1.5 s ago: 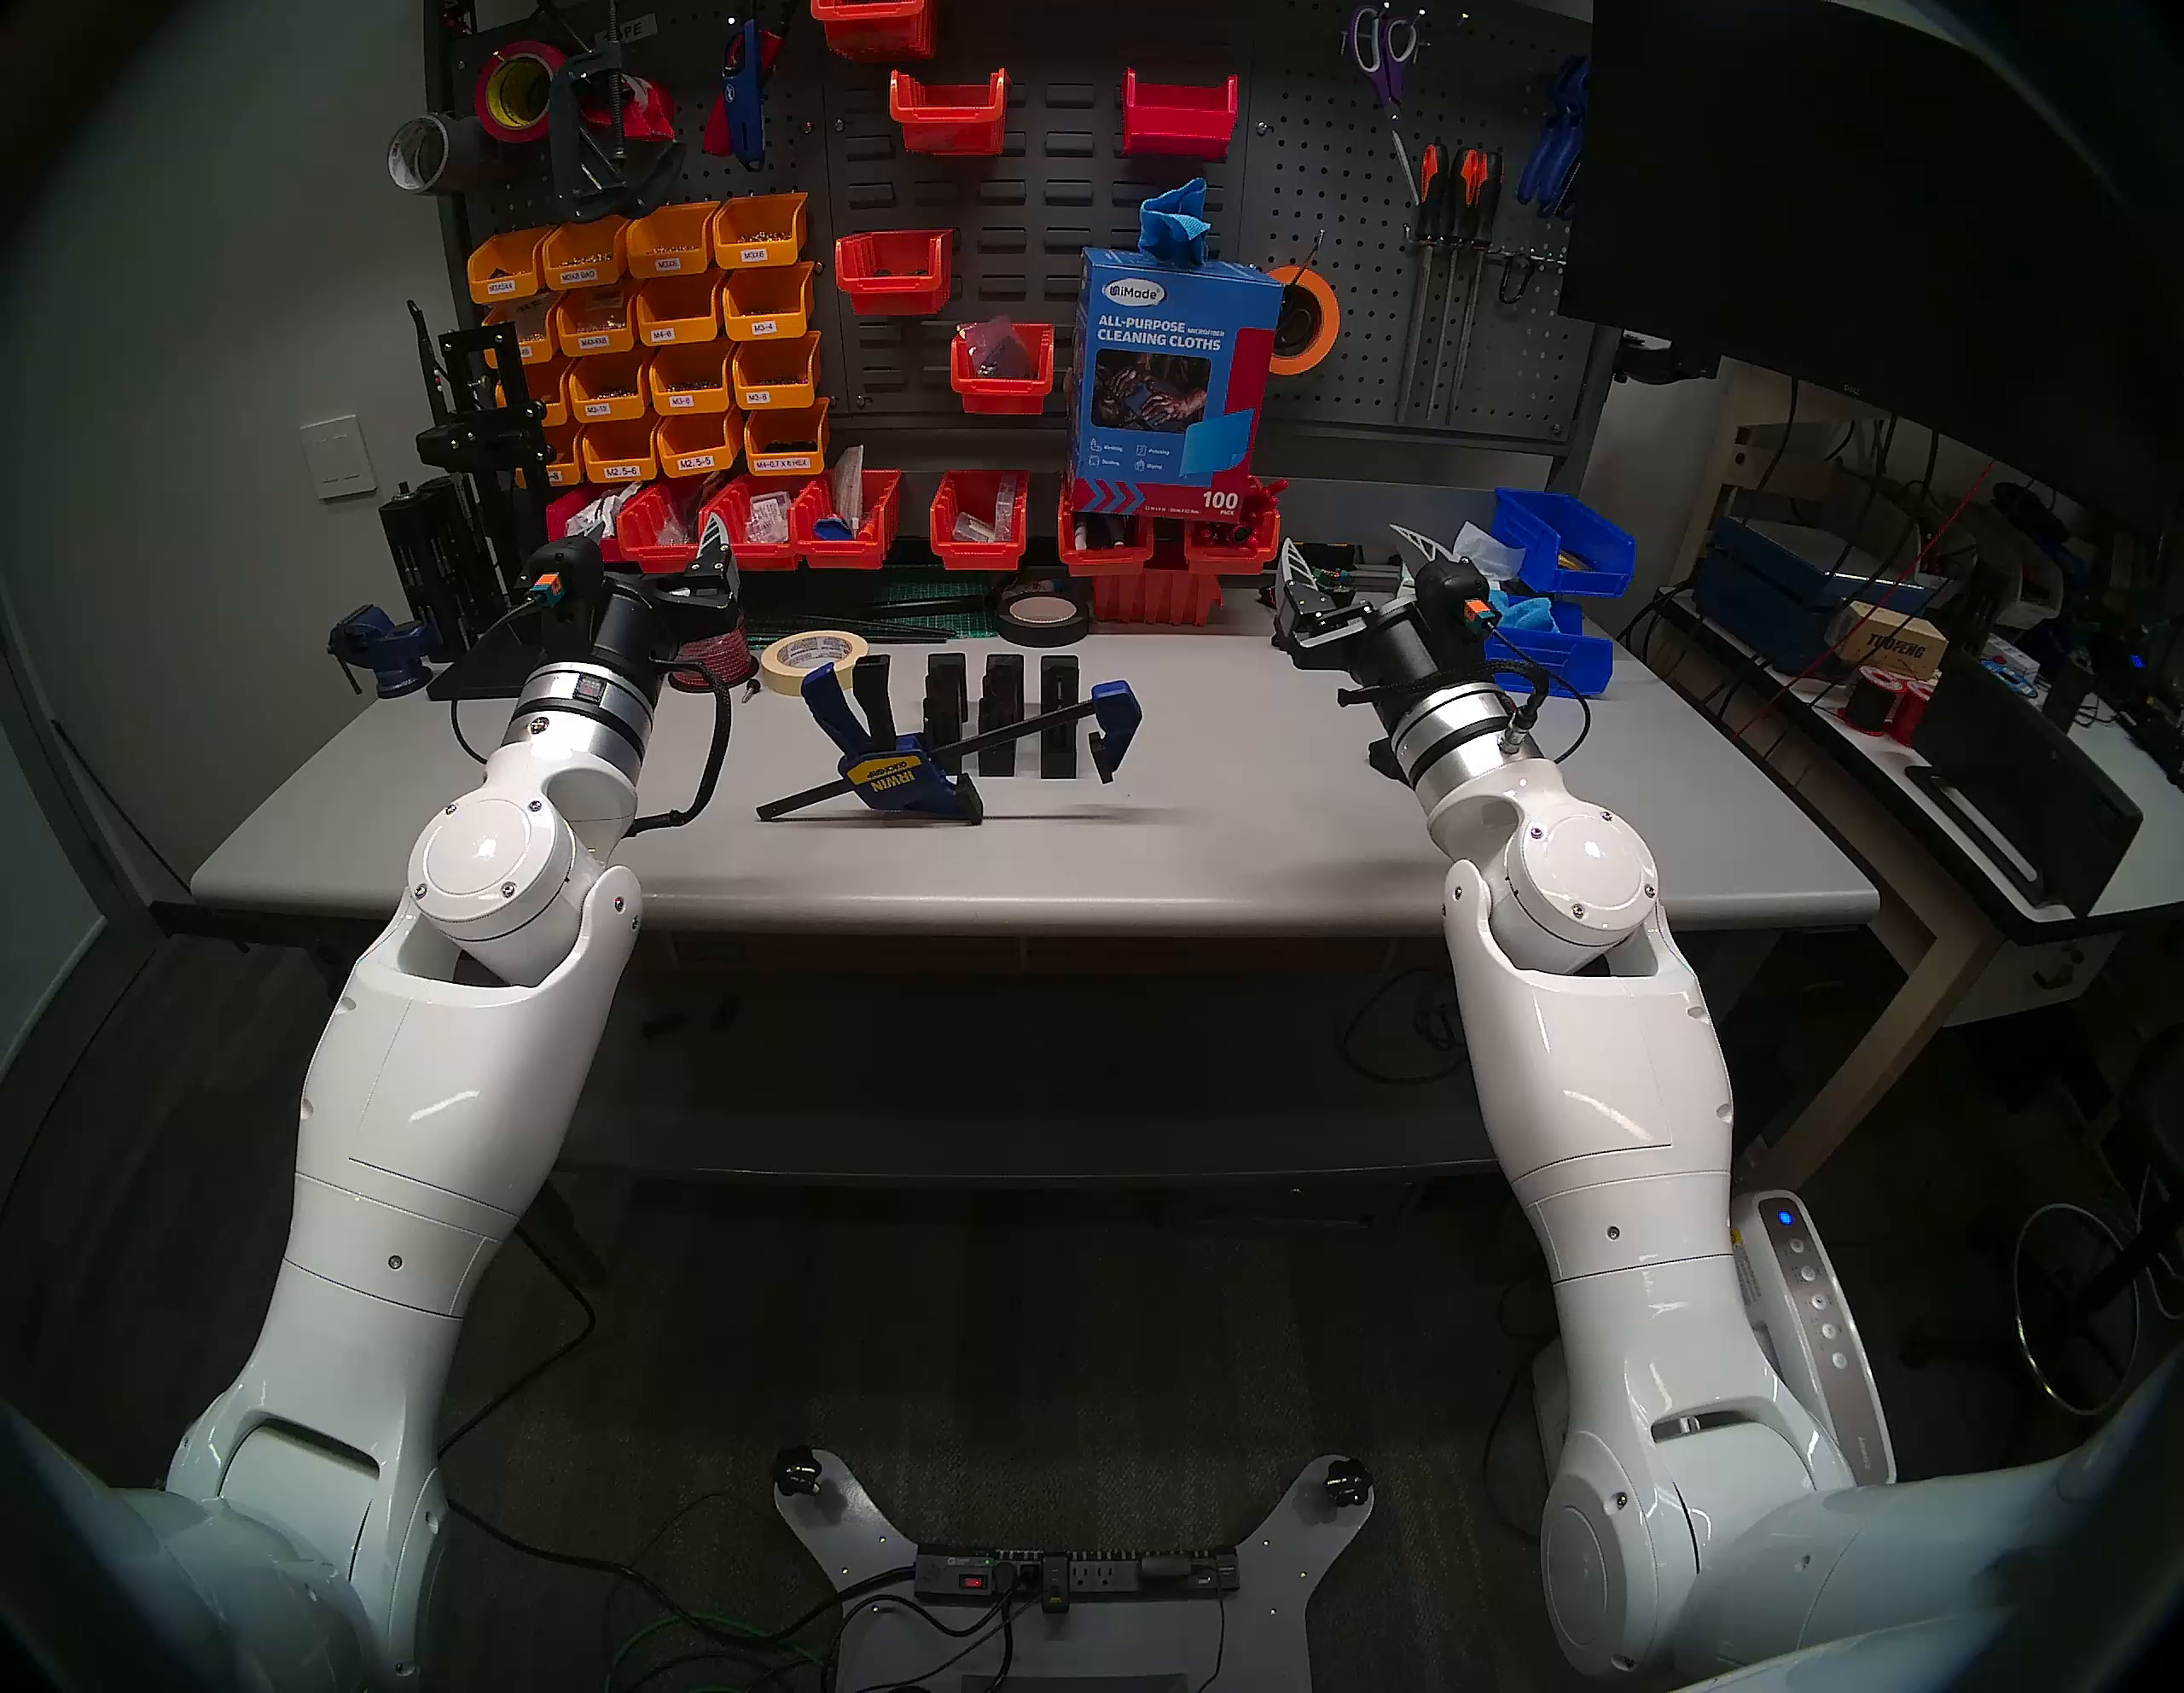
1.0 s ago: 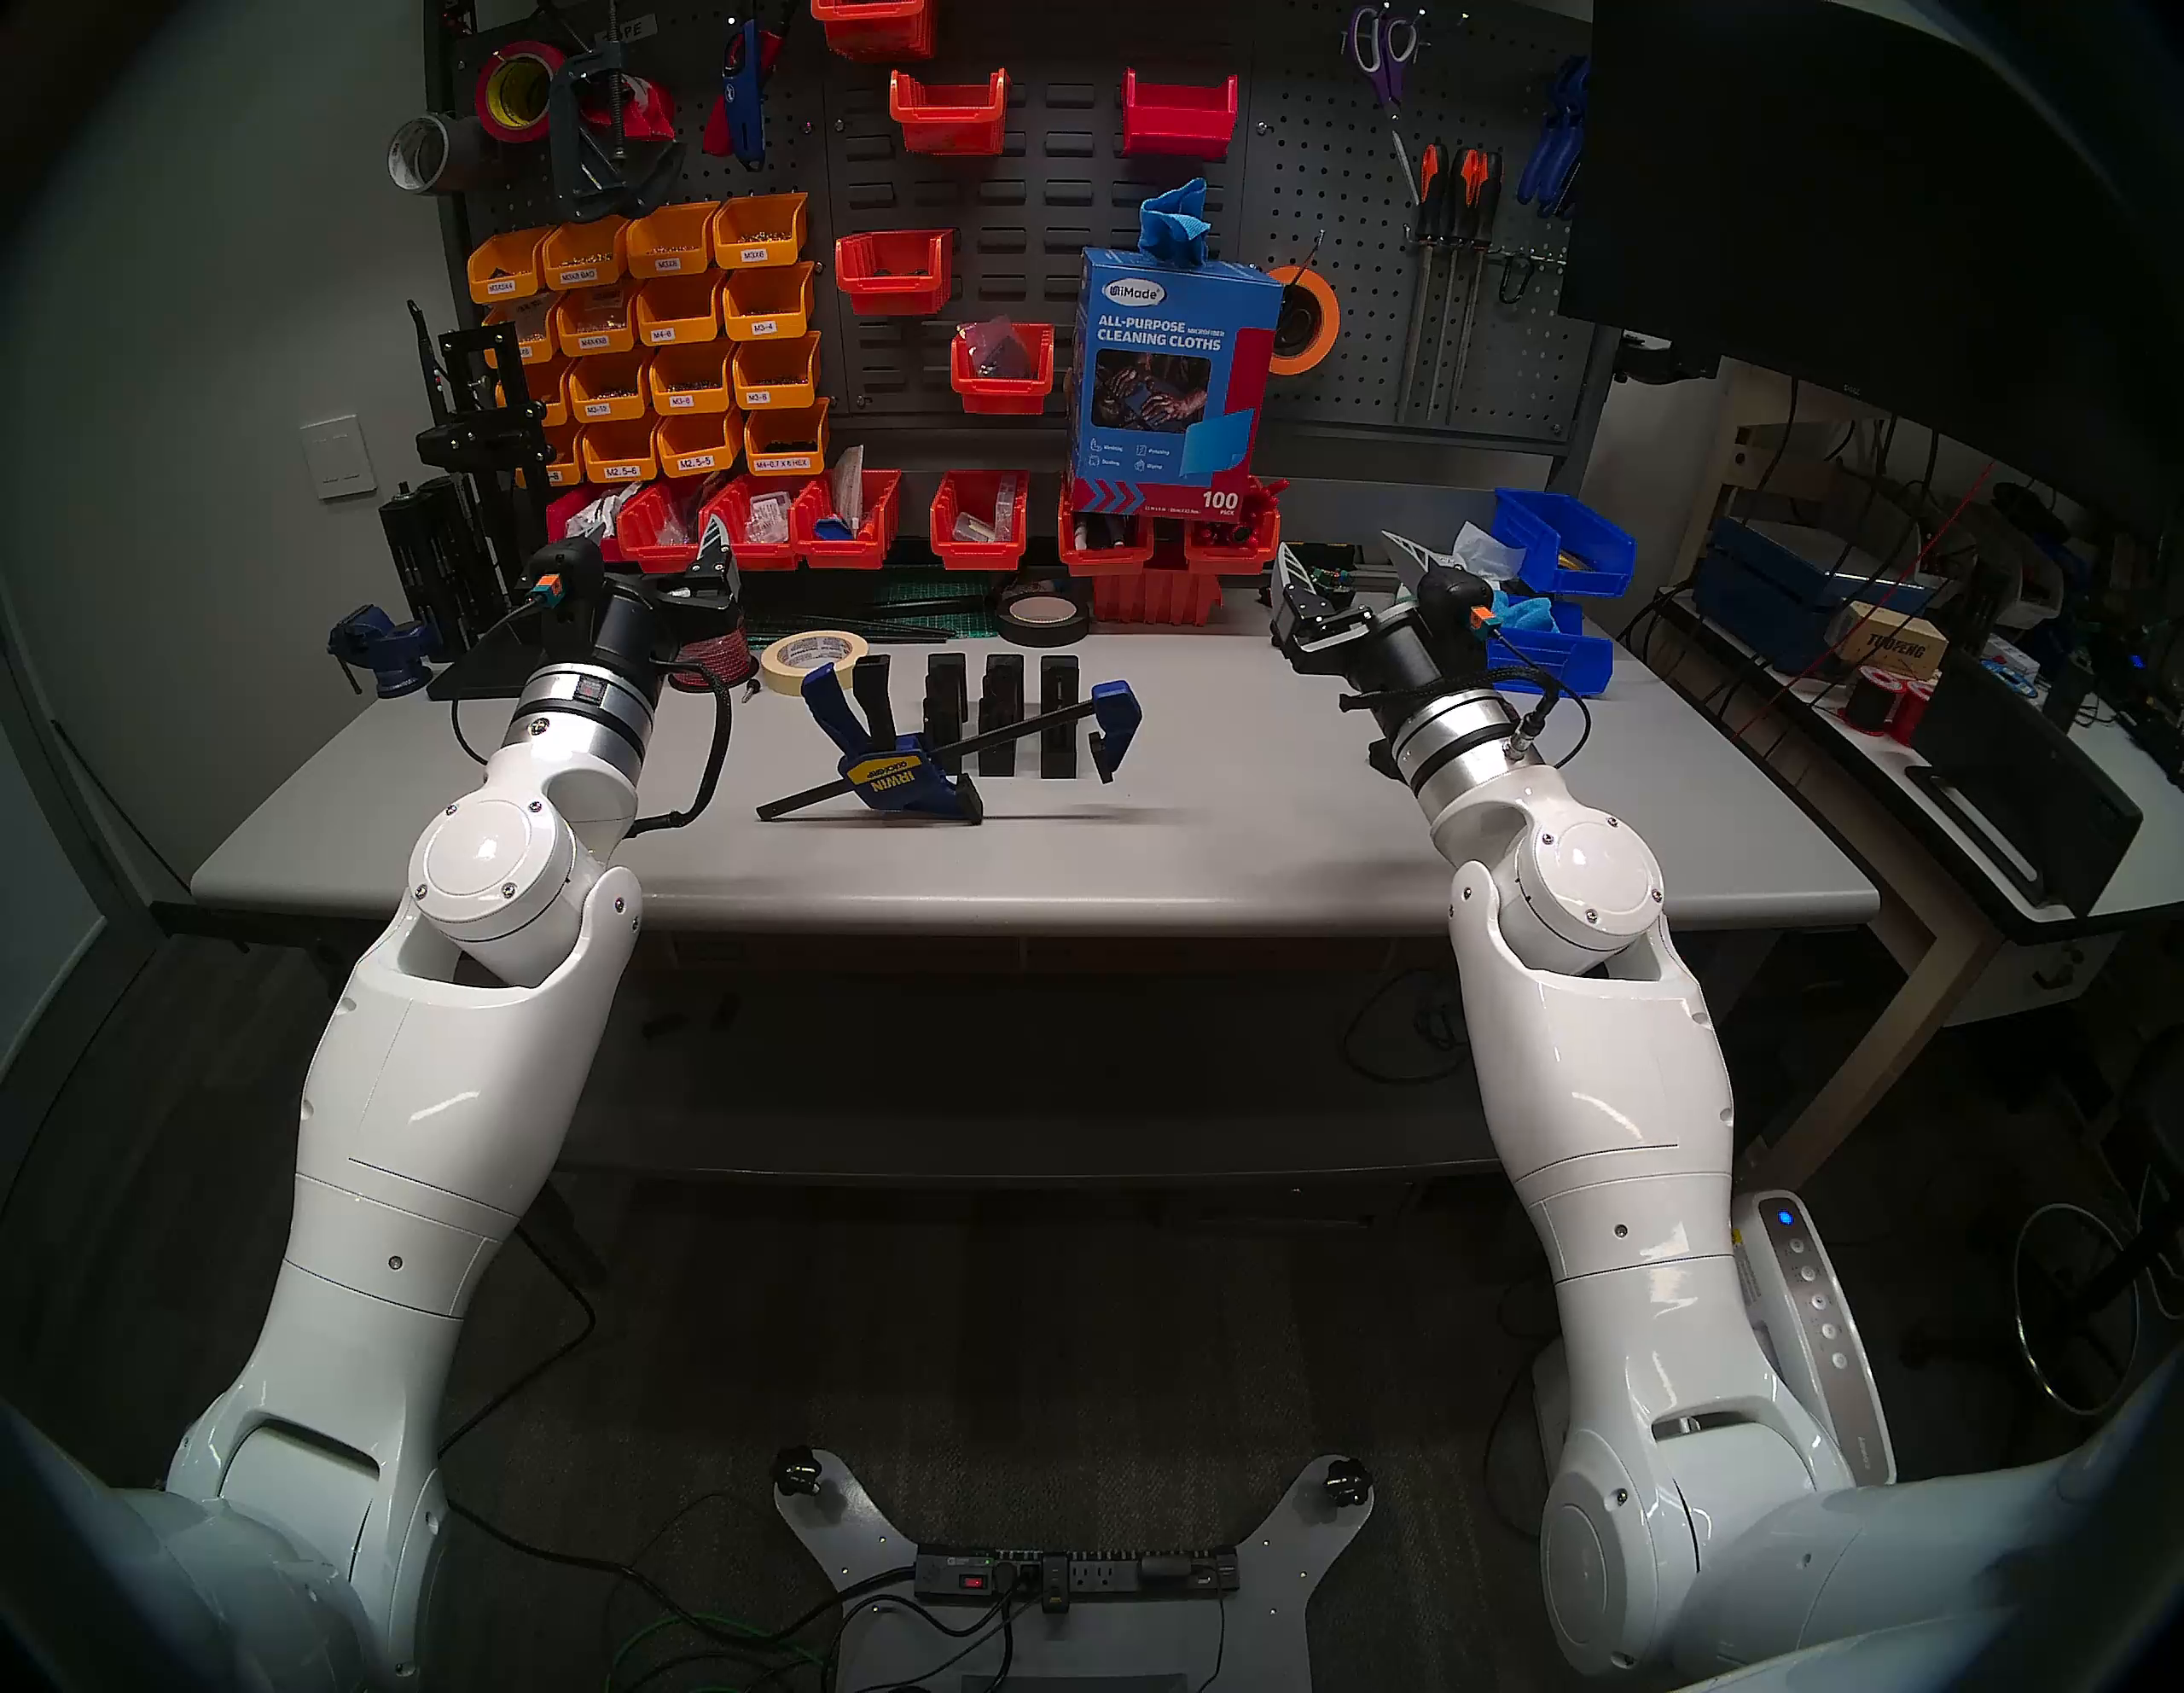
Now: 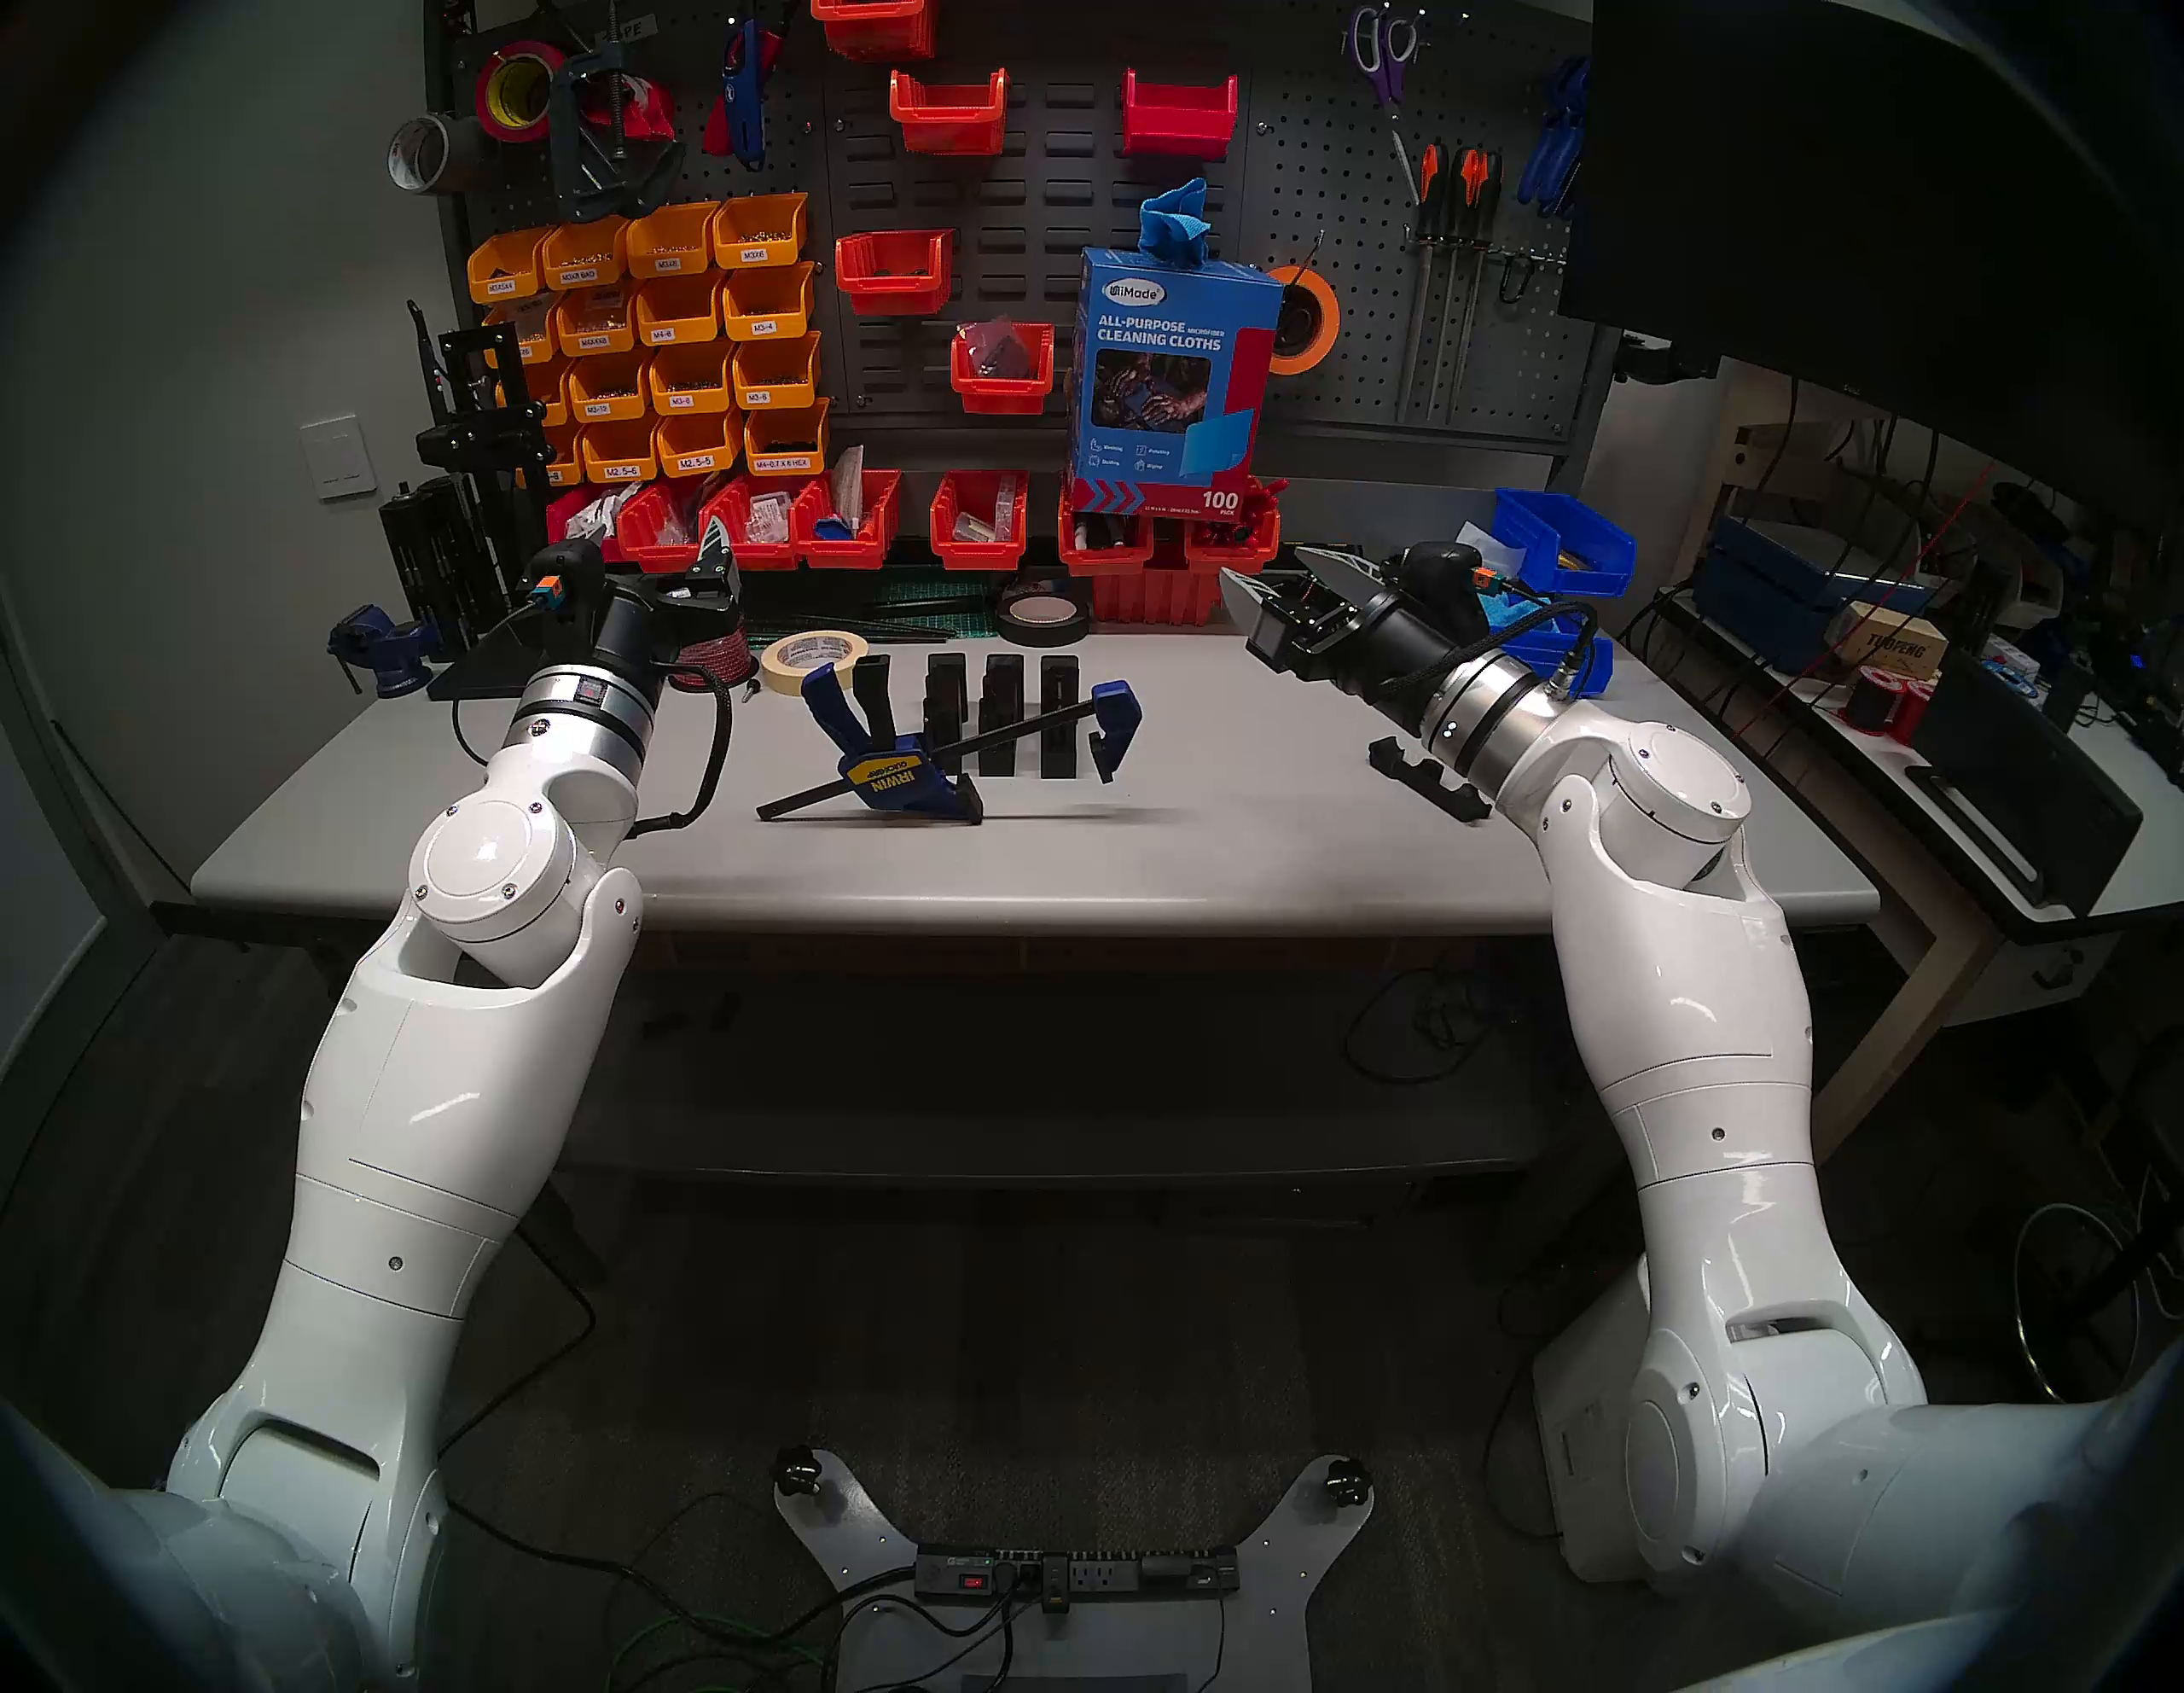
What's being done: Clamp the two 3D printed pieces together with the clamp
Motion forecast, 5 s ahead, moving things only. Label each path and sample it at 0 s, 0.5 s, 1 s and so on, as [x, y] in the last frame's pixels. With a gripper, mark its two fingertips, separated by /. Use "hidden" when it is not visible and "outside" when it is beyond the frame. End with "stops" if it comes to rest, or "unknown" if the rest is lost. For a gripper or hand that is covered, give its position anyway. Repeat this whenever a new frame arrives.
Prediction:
robot's right gripper: [1335, 580]/[1265, 602] [1308, 609]/[1255, 630] [1253, 636]/[1208, 655] [1219, 658]/[1184, 678] [1221, 667]/[1186, 685] [1205, 696]/[1170, 711] [1179, 699]/[1149, 719] [1176, 702]/[1149, 724] [1186, 704]/[1159, 725] [1182, 704]/[1154, 725] [1169, 716]/[1163, 721]

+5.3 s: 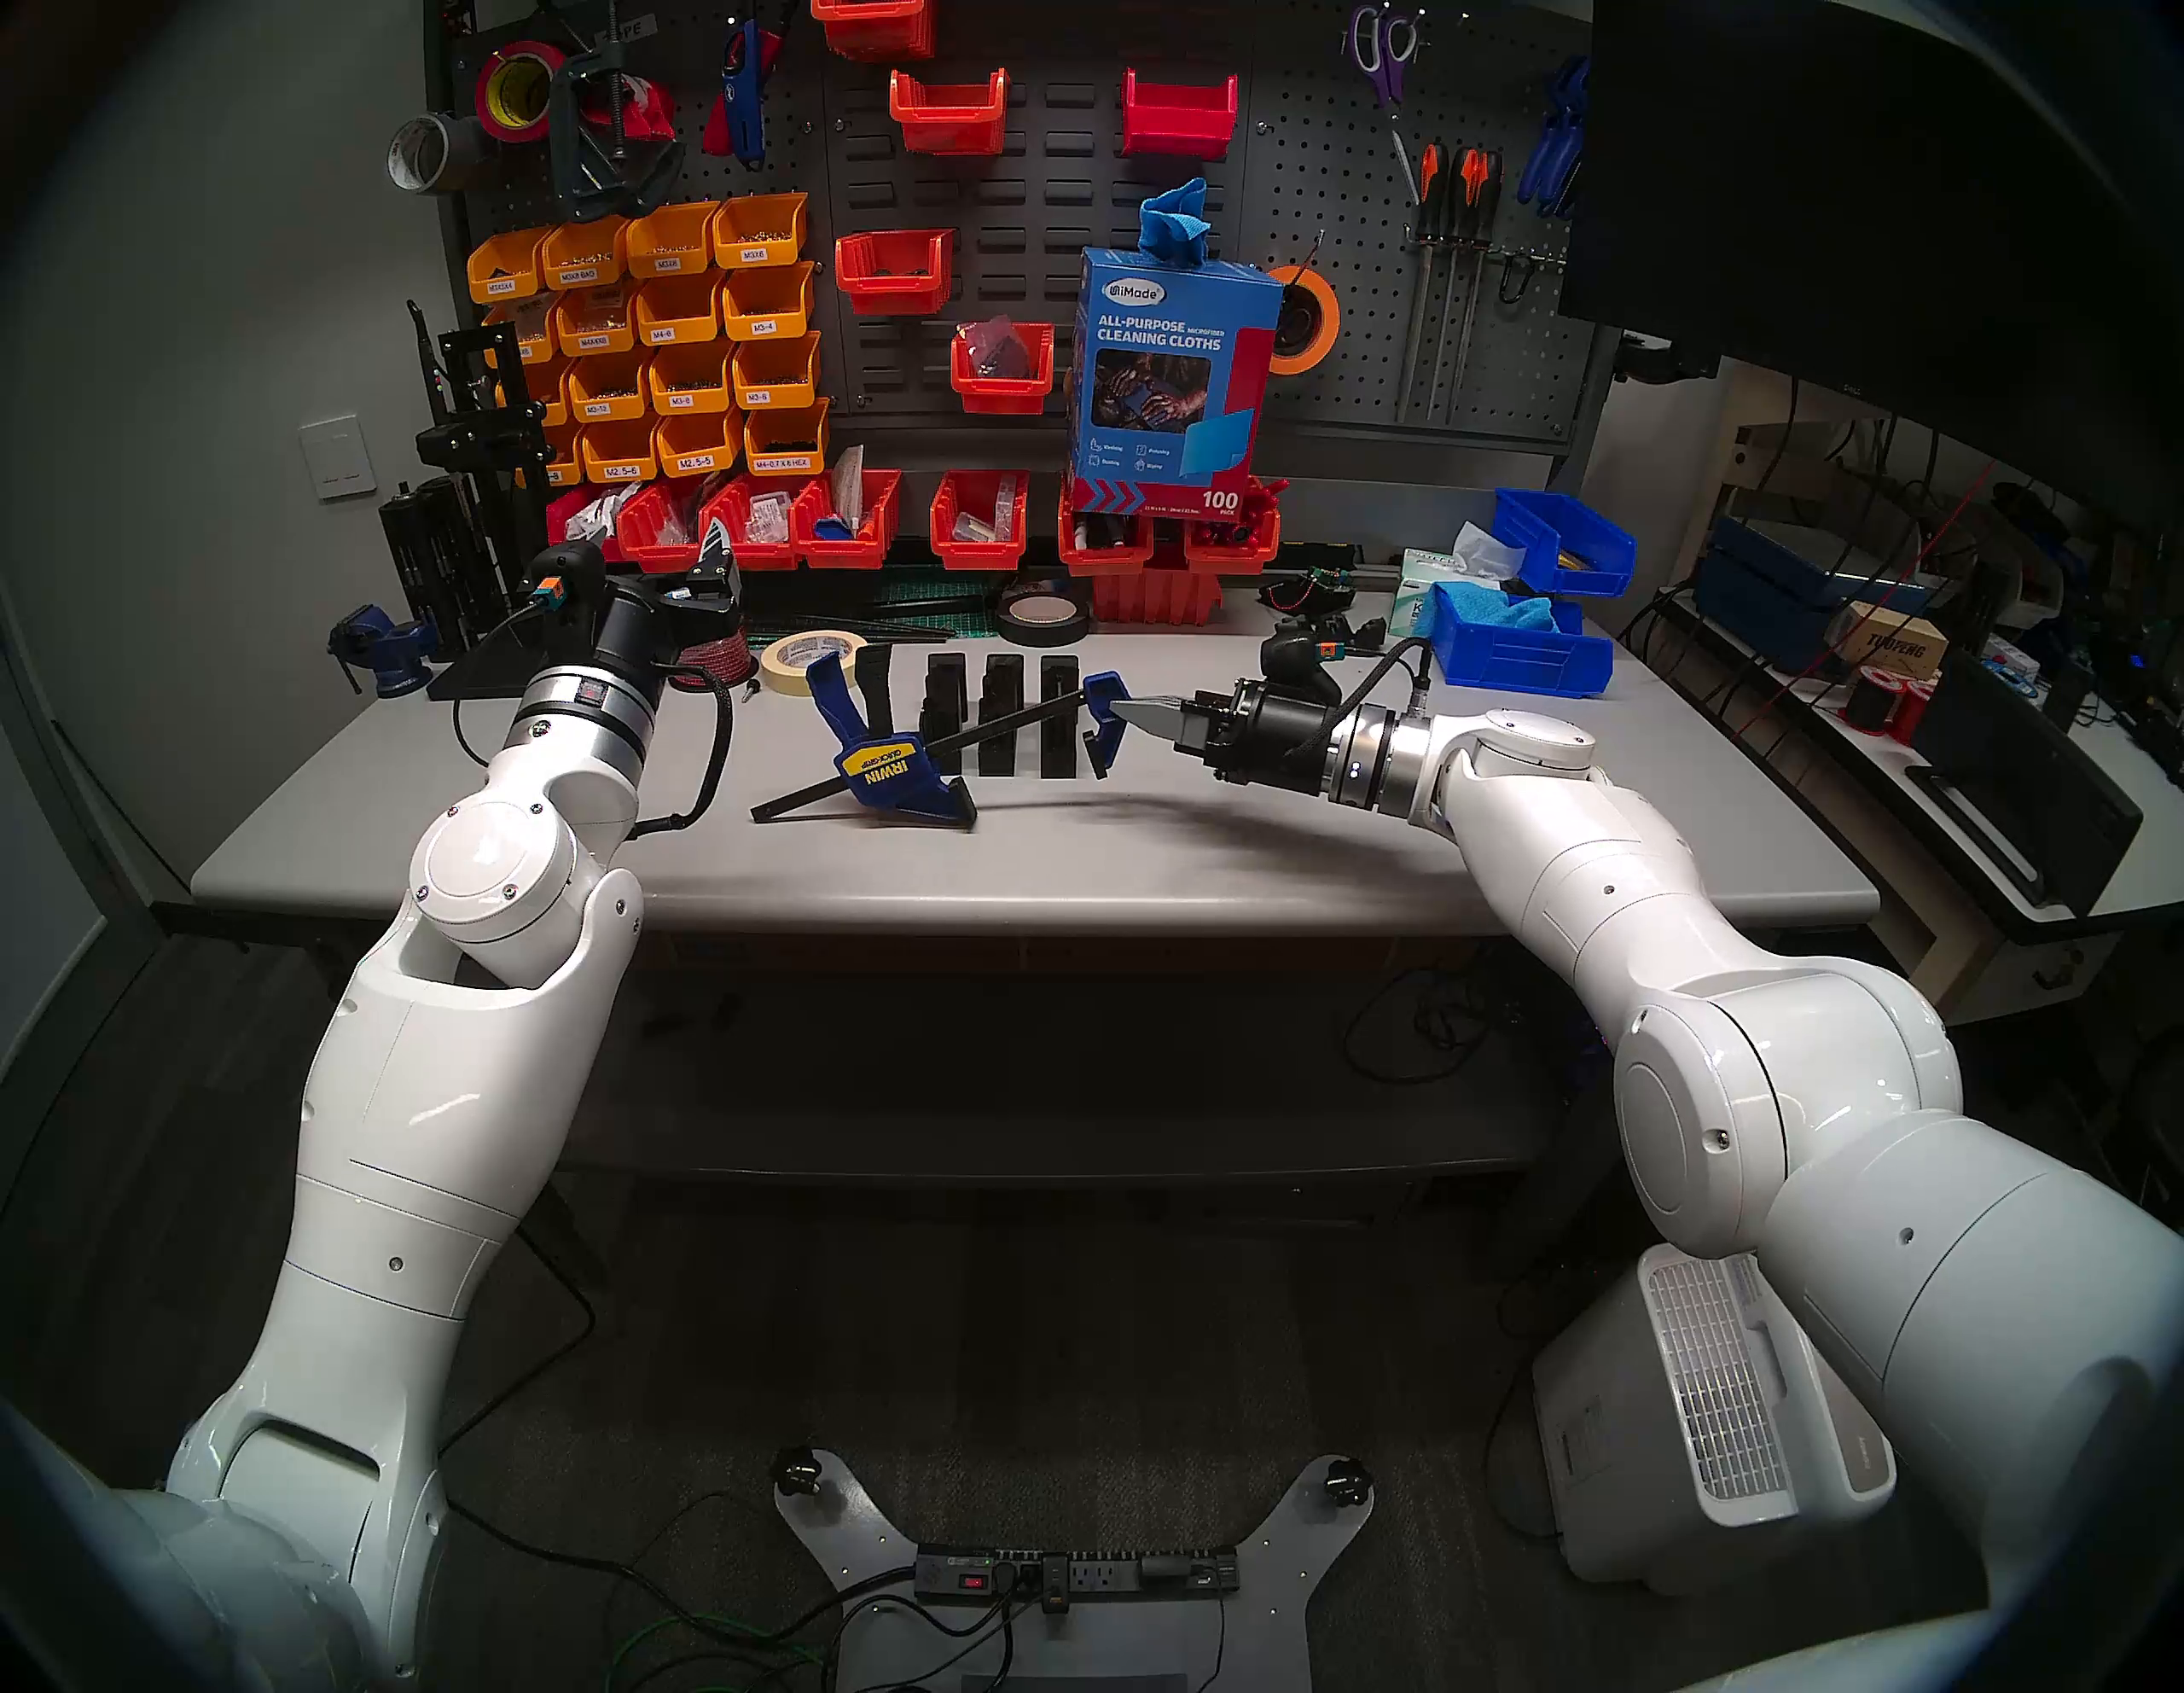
robot's left gripper: [589, 564]/[699, 558] [589, 564]/[699, 558] [589, 564]/[699, 558] [589, 564]/[699, 558] [589, 564]/[699, 558] [589, 564]/[699, 558] [584, 577]/[692, 563] [599, 578]/[700, 546] [637, 582]/[732, 538] [682, 618]/[772, 568] [723, 661]/[809, 613]

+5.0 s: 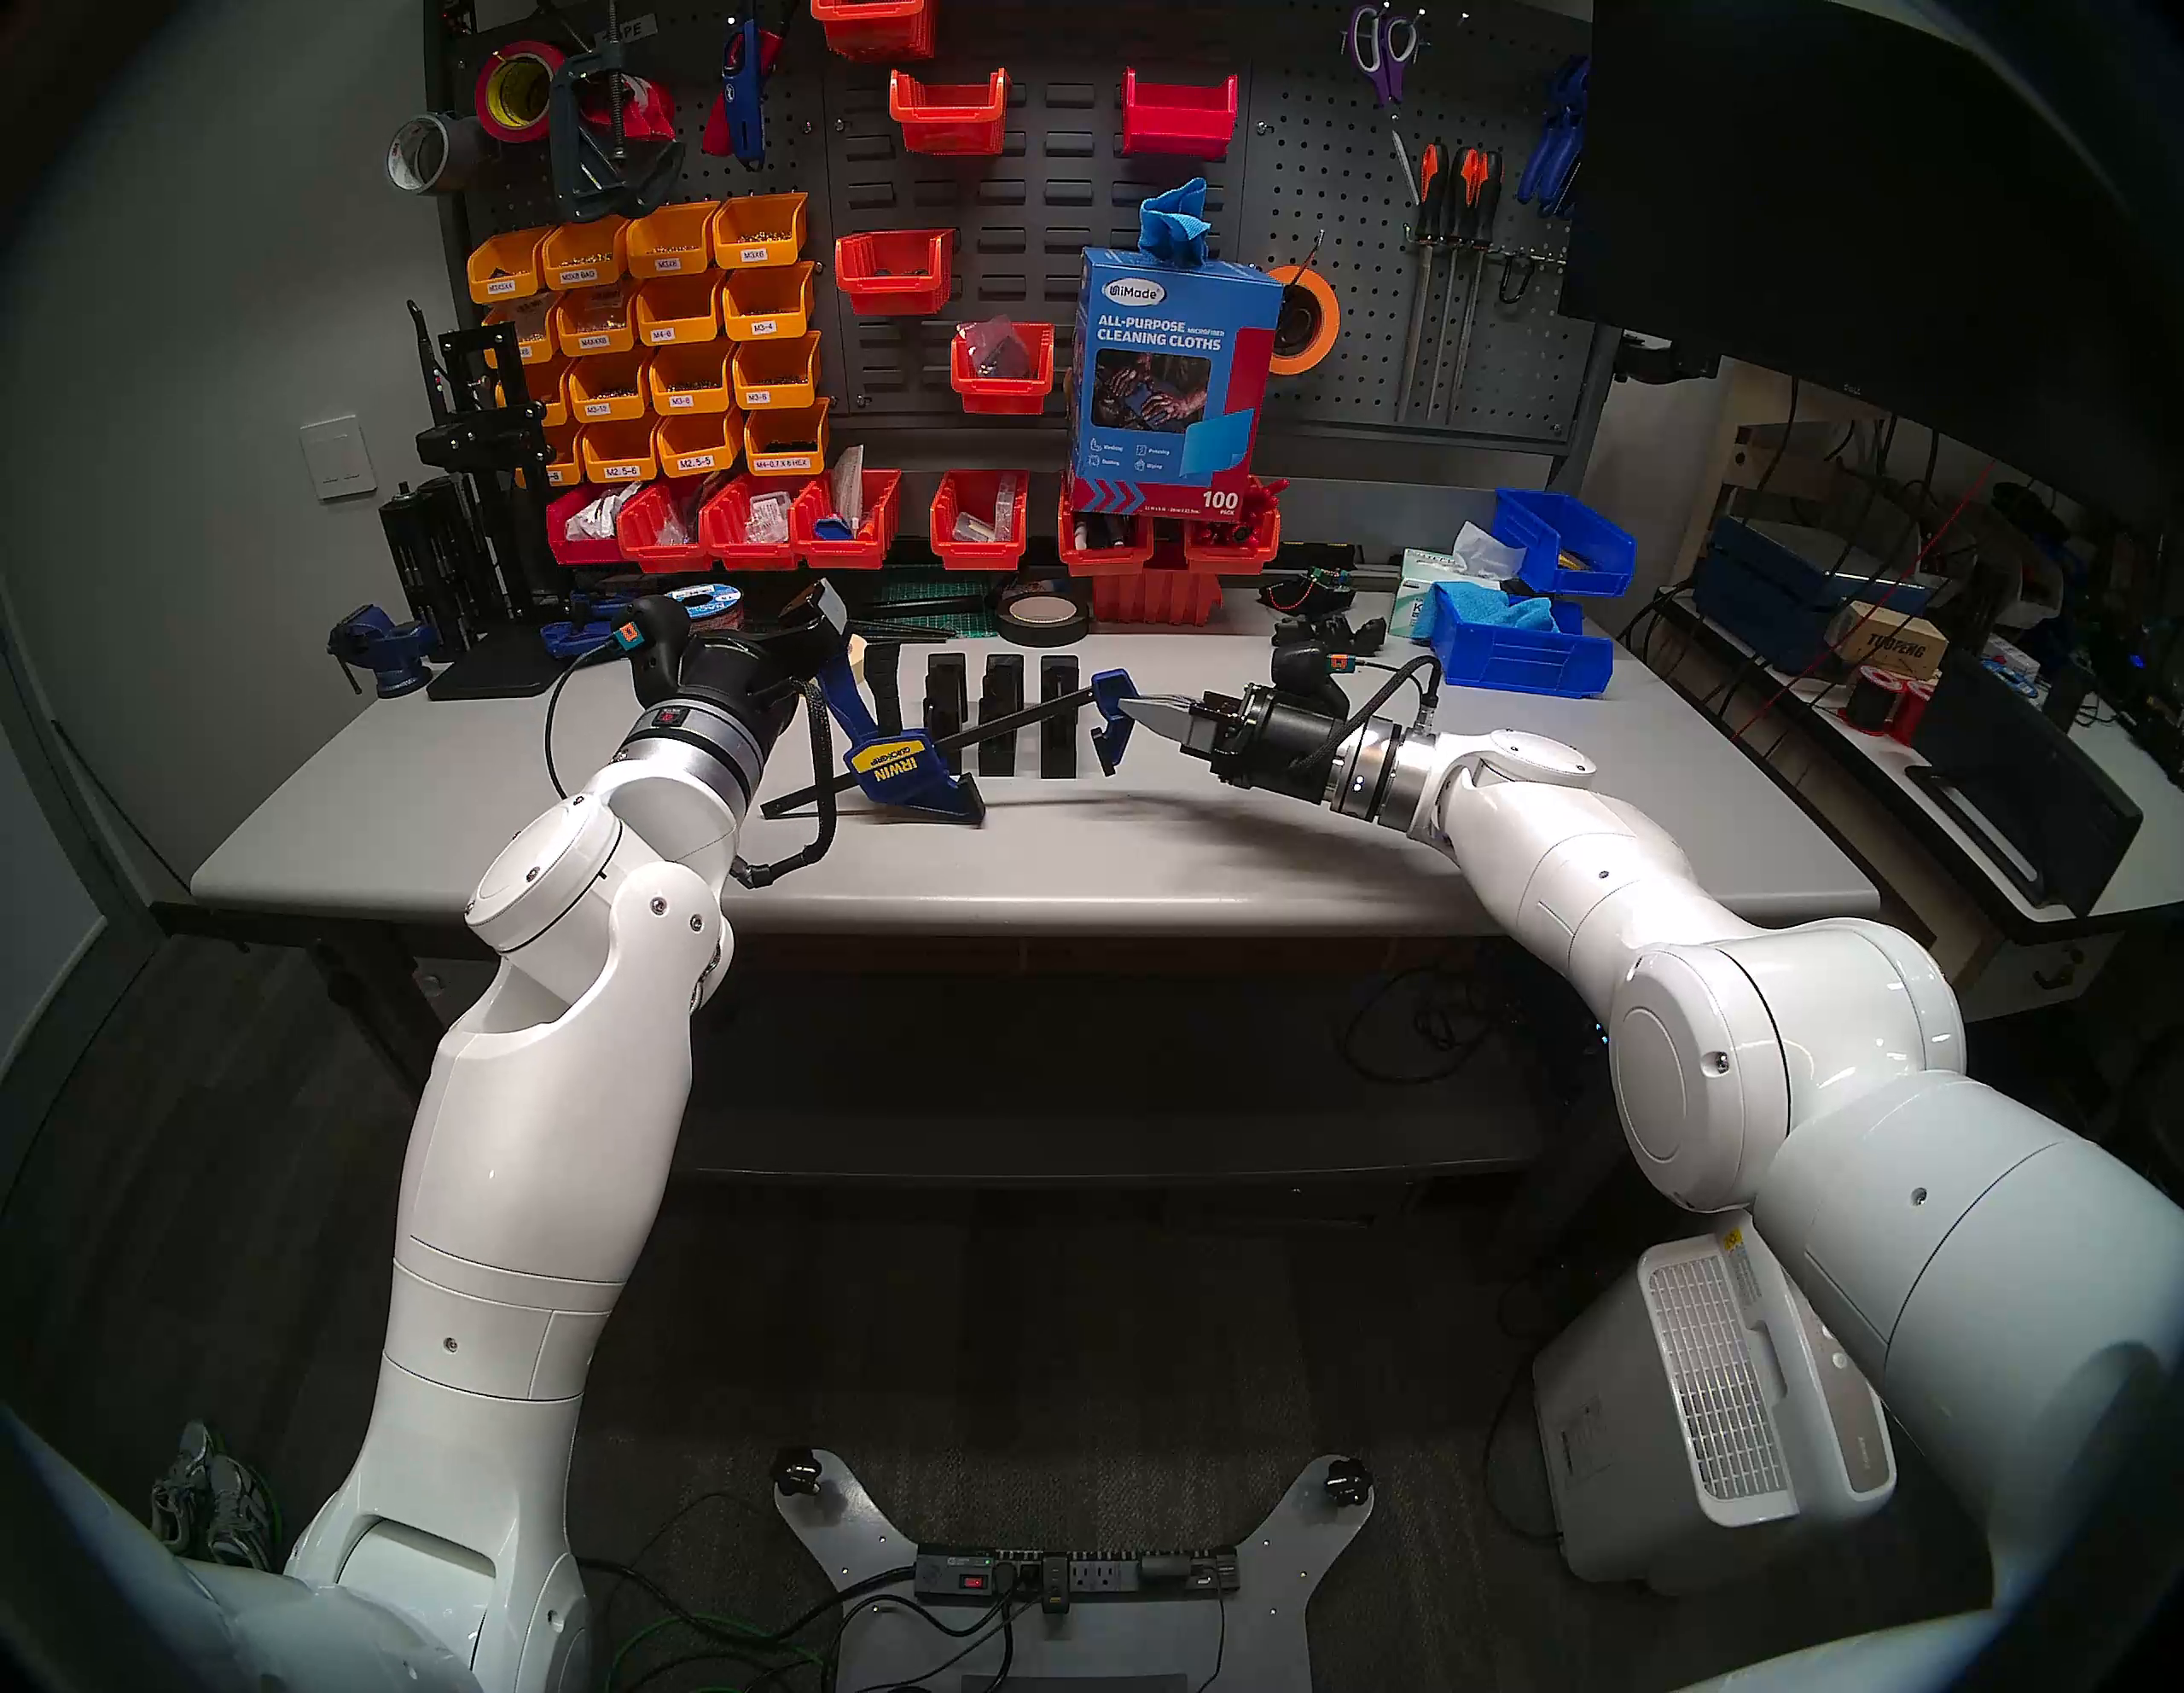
robot's left gripper: [723, 661]/[809, 613] [745, 675]/[828, 632] [772, 708]/[854, 670] [788, 722]/[871, 691] [803, 697]/[883, 663] [828, 707]/[914, 682] [854, 716]/[951, 709] [864, 724]/[967, 727] [817, 714]/[926, 712] [806, 728]/[913, 713] [812, 748]/[914, 727]

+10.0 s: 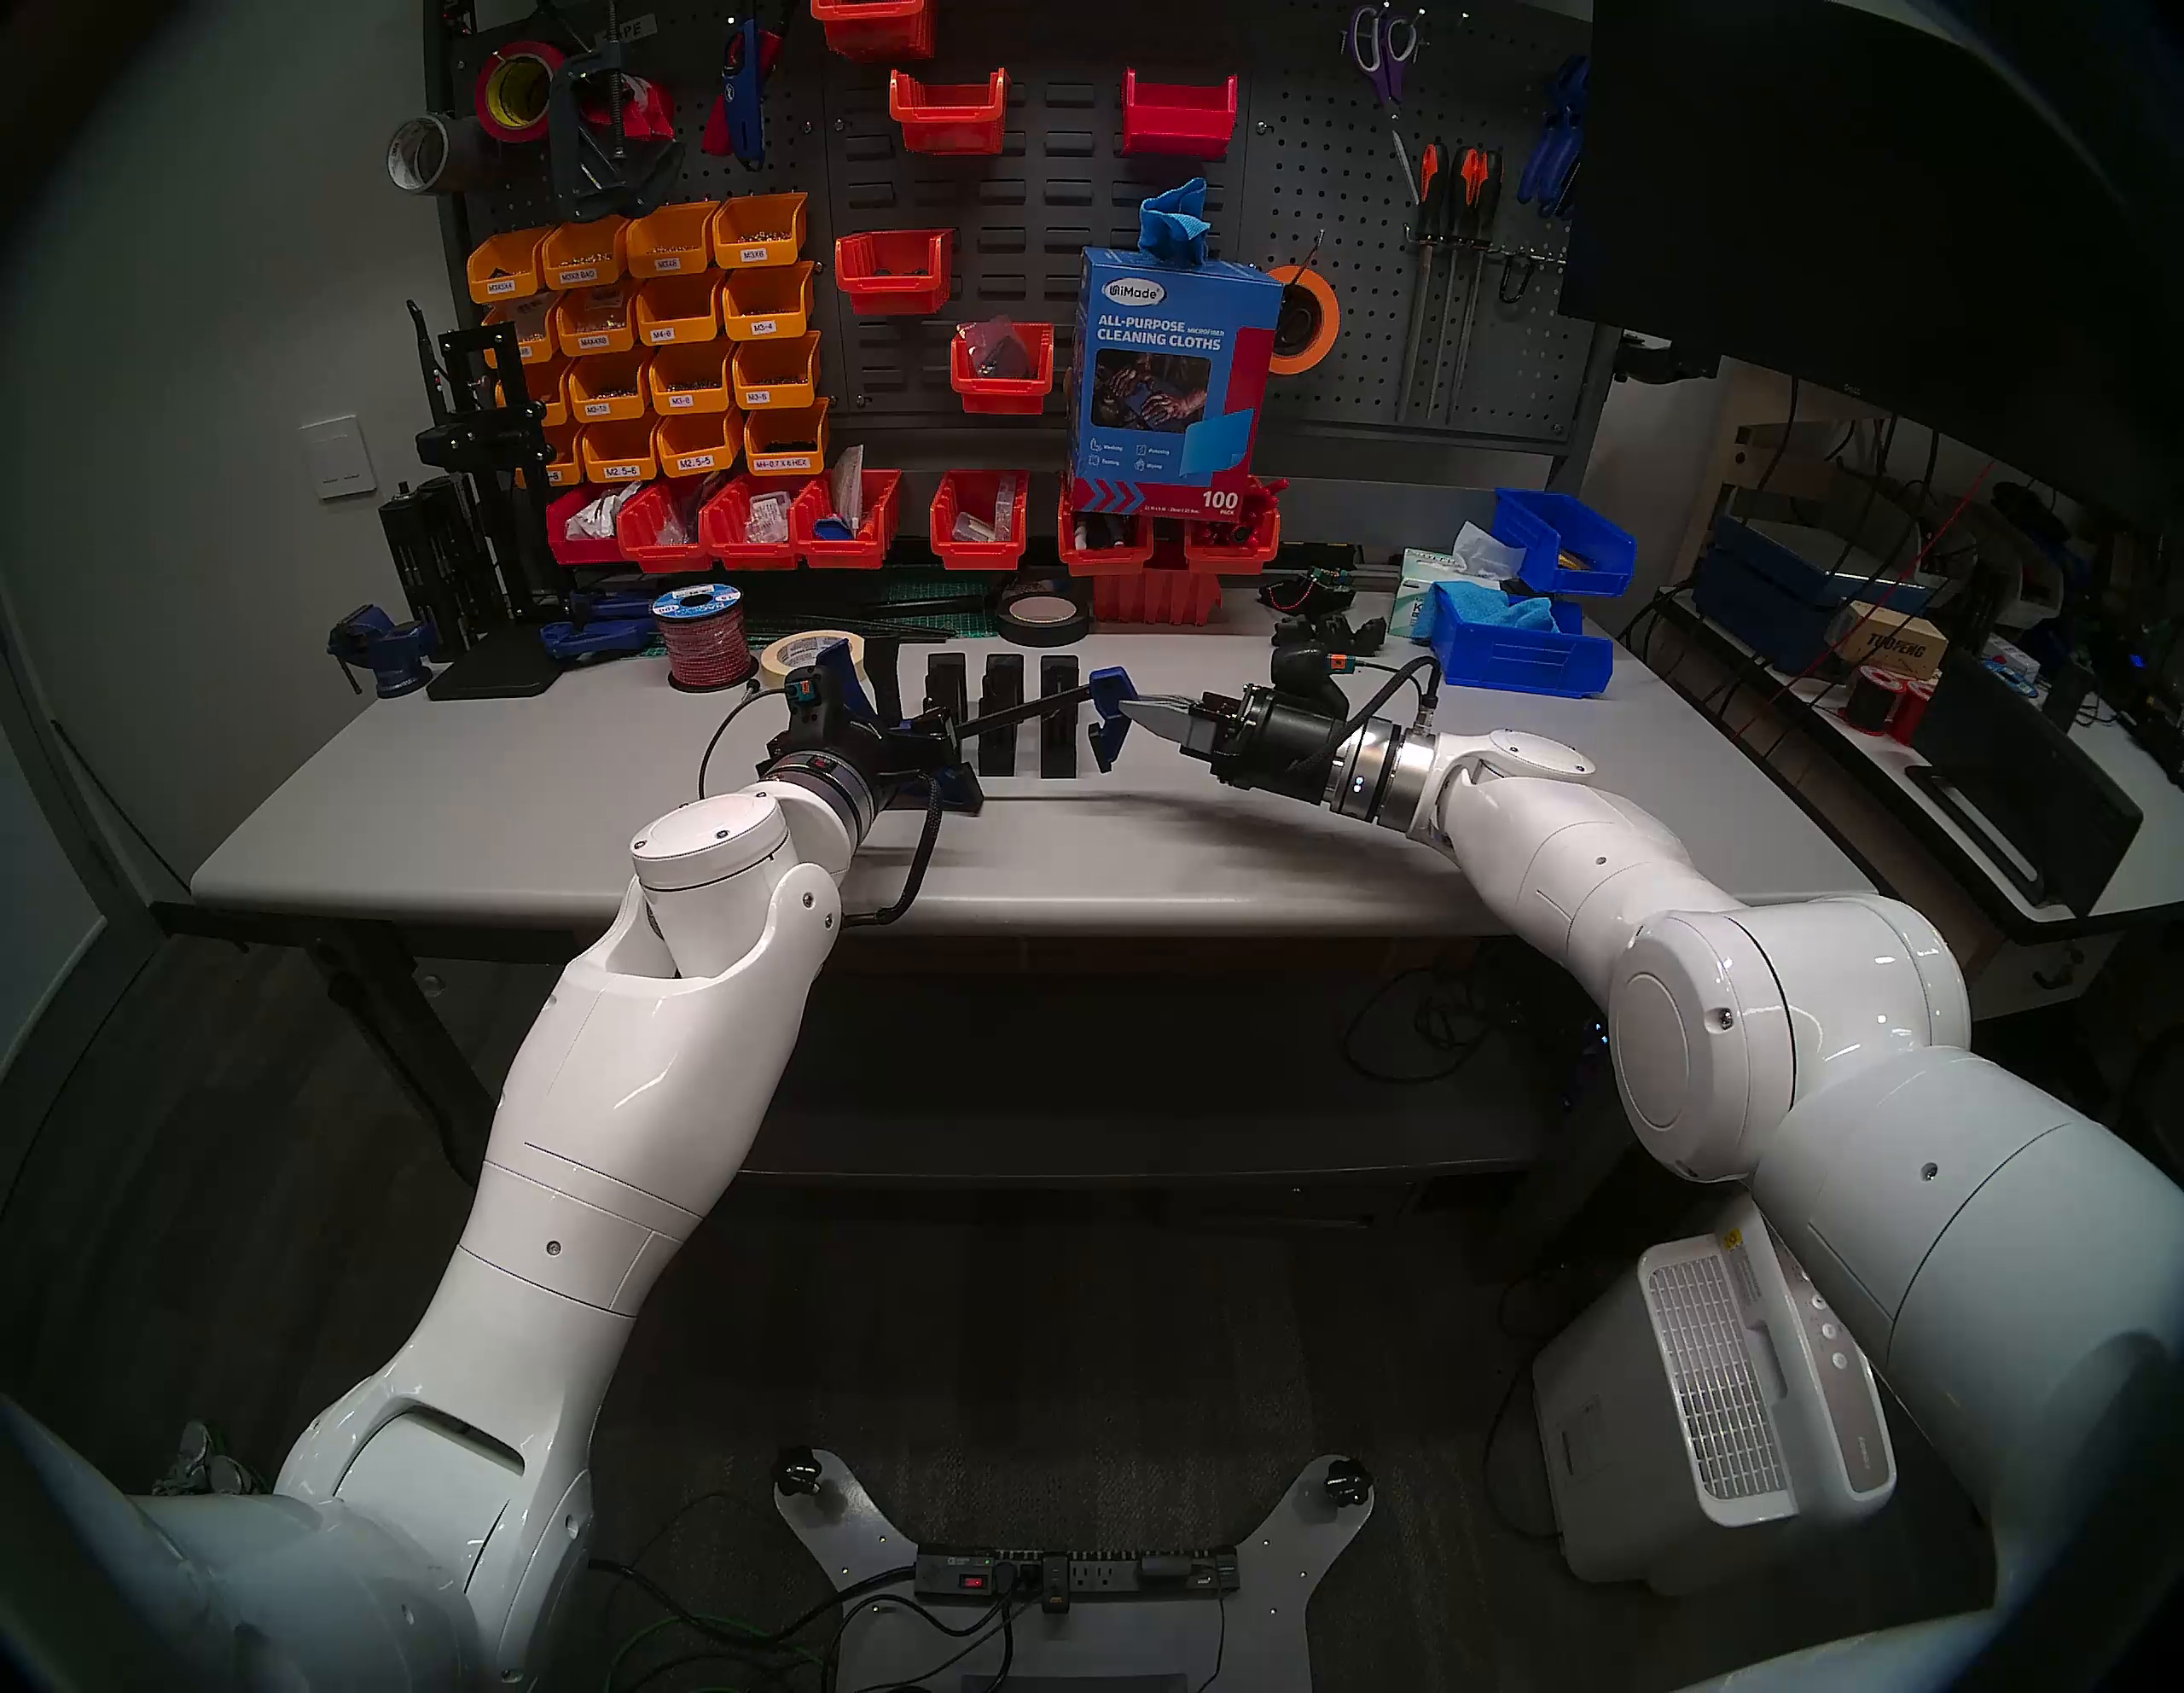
robot's left gripper: [832, 742]/[924, 728] [838, 733]/[929, 723] [840, 729]/[930, 720] [850, 723]/[927, 715] [861, 722]/[909, 717] [854, 725]/[901, 719] [845, 723]/[890, 718] [835, 715]/[880, 710] [830, 708]/[875, 703] [824, 697]/[870, 693] [823, 690]/[869, 687]

